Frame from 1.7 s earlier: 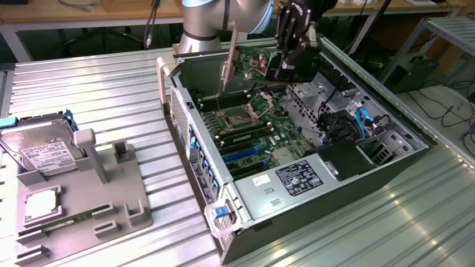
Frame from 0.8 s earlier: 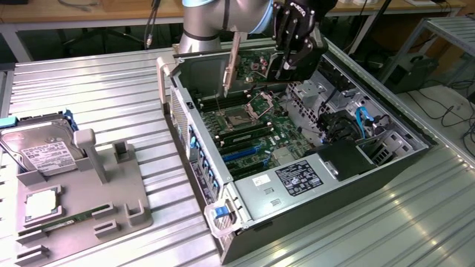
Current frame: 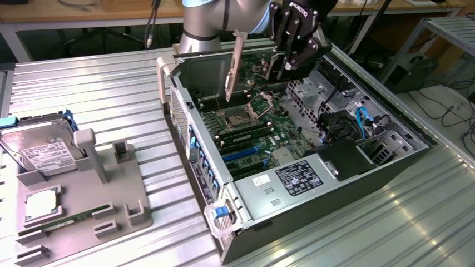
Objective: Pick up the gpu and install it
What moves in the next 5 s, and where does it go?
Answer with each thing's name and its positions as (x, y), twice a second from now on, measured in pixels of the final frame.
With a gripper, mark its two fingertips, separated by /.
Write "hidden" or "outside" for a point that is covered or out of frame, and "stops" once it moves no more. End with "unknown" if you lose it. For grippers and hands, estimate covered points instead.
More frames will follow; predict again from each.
green graphics card: (270, 67) (270, 68) (269, 70) (269, 72) (268, 73) (268, 75) (267, 77) stops

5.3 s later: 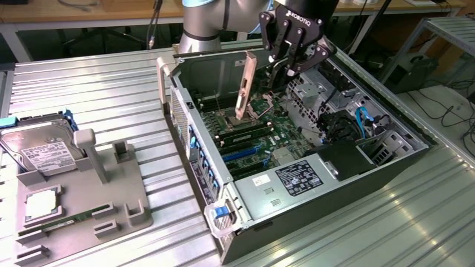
green graphics card: (267, 81) (267, 82) (267, 82) (267, 83) (267, 84) (267, 85) (266, 85) (265, 86) (263, 87) stops
gripper: (274, 77)/(282, 83) (274, 78)/(282, 84) (274, 79)/(282, 85) (274, 80)/(281, 85) (273, 80)/(281, 86) (273, 81)/(281, 86) (273, 83)/(280, 89) (272, 85)/(279, 91) (272, 88)/(278, 94) (271, 90)/(277, 96) (270, 92)/(275, 99)

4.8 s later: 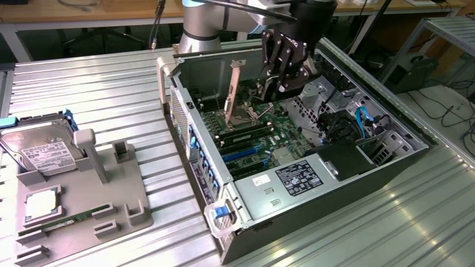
green graphics card: (262, 88) (259, 89) (257, 91) (256, 93) (254, 97) (252, 102) (251, 106) (251, 109) (252, 113) (251, 116) (251, 119)
gripper: (271, 91)/(276, 97) (266, 92)/(271, 98) (262, 94)/(266, 100) (262, 95)/(267, 101) (261, 99)/(265, 105) (258, 103)/(262, 109) (257, 107)/(261, 113) (258, 112)/(262, 118) (257, 113)/(262, 119) (256, 116)/(260, 123) (254, 119)/(258, 126)

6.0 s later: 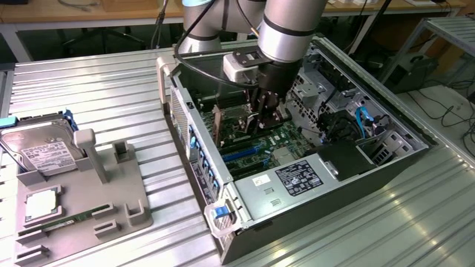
green graphics card: (250, 125) (250, 128) (249, 131) (248, 133) (246, 136) (244, 138) (244, 139) (242, 141) (240, 143) stops
gripper: (255, 124)/(259, 131) (255, 127)/(259, 133) (254, 130)/(258, 136) (252, 133)/(256, 140) (251, 135)/(255, 142) (250, 137)/(253, 144) (249, 139)/(253, 145) (247, 141)/(251, 147) (246, 143)/(250, 149) stops

